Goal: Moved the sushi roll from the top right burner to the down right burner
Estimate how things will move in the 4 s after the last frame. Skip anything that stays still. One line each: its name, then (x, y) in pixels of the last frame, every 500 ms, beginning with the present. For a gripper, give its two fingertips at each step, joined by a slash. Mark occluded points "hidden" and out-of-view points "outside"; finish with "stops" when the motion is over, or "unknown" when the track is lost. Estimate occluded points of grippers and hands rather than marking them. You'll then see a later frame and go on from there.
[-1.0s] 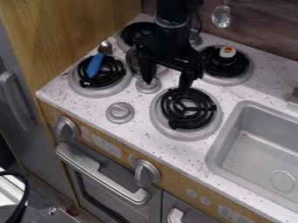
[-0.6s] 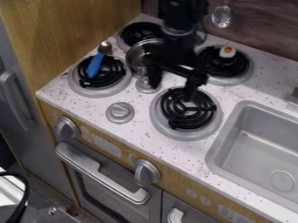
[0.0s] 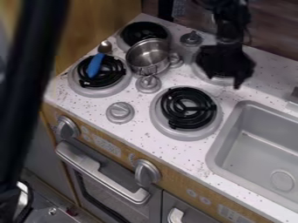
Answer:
sushi roll: hidden hidden (229, 48) (230, 48) (229, 47) (227, 47) (225, 49) (211, 47) (200, 71)
black robot gripper: (210, 78)/(237, 89) (219, 57)/(245, 67) (218, 49)/(244, 56) (217, 48)/(241, 54) (216, 49)/(236, 54) (216, 50)/(231, 54) (214, 51)/(229, 55) (199, 49)/(213, 55) (189, 74)/(202, 79)

